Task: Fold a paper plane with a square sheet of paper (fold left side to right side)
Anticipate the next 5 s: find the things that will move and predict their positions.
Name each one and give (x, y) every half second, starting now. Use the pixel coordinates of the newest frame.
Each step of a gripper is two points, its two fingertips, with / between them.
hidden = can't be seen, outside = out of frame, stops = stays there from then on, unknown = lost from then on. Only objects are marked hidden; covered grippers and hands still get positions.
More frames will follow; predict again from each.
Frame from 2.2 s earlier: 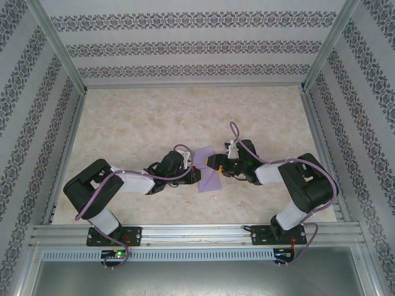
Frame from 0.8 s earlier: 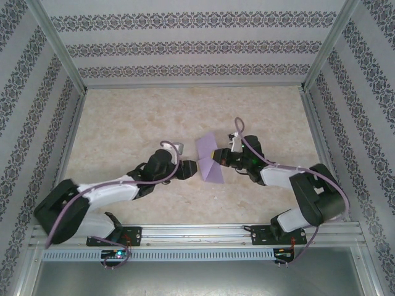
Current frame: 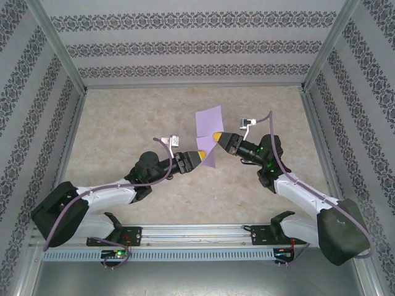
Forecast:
purple paper sheet: (209, 134) (209, 139) (208, 139) (197, 138) (183, 145) (178, 161) (180, 177) (188, 178) stops
robot's left gripper: (198, 154)/(204, 154) (202, 150)/(204, 150) (202, 151)/(202, 151) (191, 147)/(191, 147) (171, 158)/(171, 158) (176, 170)/(176, 170) (189, 186)/(193, 187) (201, 179)/(209, 179) (172, 161)/(184, 160) (160, 164)/(172, 162) (160, 166)/(173, 164)
robot's right gripper: (214, 135)/(214, 135) (214, 138)/(214, 138) (215, 140)/(216, 141) (231, 149)/(241, 153) (241, 162)/(259, 170) (245, 162)/(263, 169) (245, 164)/(263, 171) (239, 165)/(254, 173) (217, 174)/(221, 177) (200, 179)/(200, 179) (198, 180)/(198, 180)

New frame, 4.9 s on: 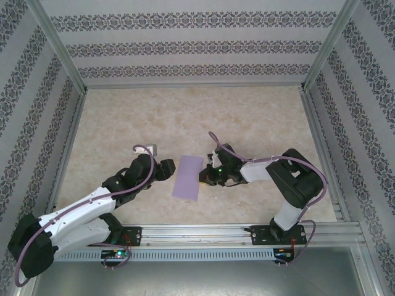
purple paper sheet: (188, 178) (191, 178) (194, 178) stops
robot's left gripper: (160, 165)/(172, 163) (168, 173)/(178, 171) (180, 179)/(186, 177) (182, 179)/(187, 177) (182, 181)/(187, 179) (184, 180)/(188, 178) (185, 179)/(185, 179) (186, 182)/(186, 182) stops
robot's right gripper: (198, 181)/(198, 181) (201, 181)/(201, 181) (205, 181)/(205, 181) (205, 180)/(205, 180) (205, 180)/(205, 180) (205, 180)/(205, 180) (204, 176)/(208, 177) (204, 185)/(214, 180) (199, 209)/(207, 194) (190, 200)/(196, 188) (193, 195)/(193, 195)

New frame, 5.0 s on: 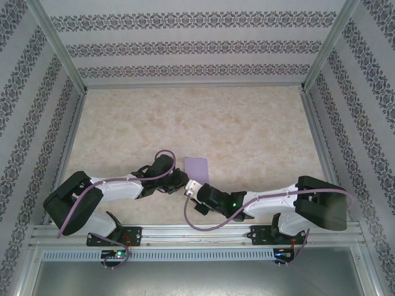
robot's left gripper: (187, 182)/(189, 181) (181, 170)/(184, 168) (193, 168)/(195, 167) (197, 169)/(197, 169) (197, 169)/(197, 169) (197, 169)/(197, 169) (197, 169)/(197, 169) (197, 169)/(197, 169) (197, 169)/(197, 169) (196, 169)/(197, 169) (192, 160)/(193, 160)
robot's right gripper: (193, 195)/(193, 195) (197, 194)/(197, 194) (196, 193)/(196, 193) (197, 192)/(197, 192) (201, 184)/(201, 184) stops

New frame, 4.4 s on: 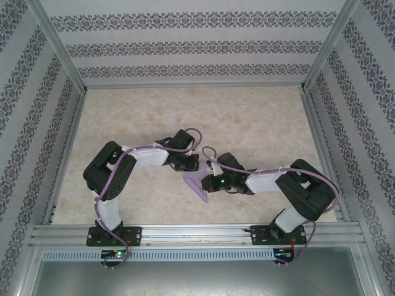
robot's left gripper: (197, 169)/(197, 169) (195, 162)/(196, 162) (185, 174)/(185, 174) (194, 182)/(194, 182) (197, 182)/(197, 182) (195, 183)/(195, 183) stops
robot's right gripper: (201, 185)/(201, 185) (201, 186)/(201, 186) (201, 186)/(201, 186) (201, 186)/(201, 186) (201, 186)/(201, 186) (201, 186)/(202, 186) (201, 186)/(202, 186) (200, 184)/(203, 184) (206, 178)/(209, 177) (205, 193)/(205, 193) (203, 197)/(203, 197)

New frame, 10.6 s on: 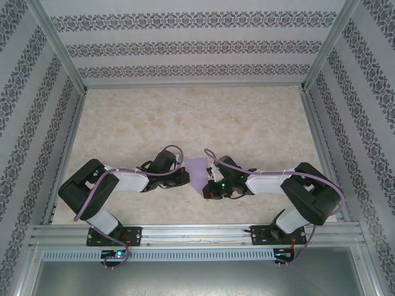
robot's left gripper: (189, 179)/(189, 179) (181, 169)/(181, 169) (199, 180)/(199, 180) (198, 183)/(198, 183) (198, 183)/(198, 183) (198, 183)/(198, 183) (198, 183)/(198, 183) (202, 181)/(202, 181) (193, 168)/(198, 168) (172, 170)/(180, 169) (170, 171)/(179, 170)
robot's right gripper: (204, 197)/(204, 197) (204, 197)/(204, 197) (204, 197)/(204, 197) (205, 197)/(205, 197) (202, 193)/(202, 193) (201, 193)/(201, 193) (209, 201)/(209, 201) (218, 190)/(224, 191) (216, 179)/(223, 178) (207, 179)/(214, 177) (208, 176)/(212, 175)

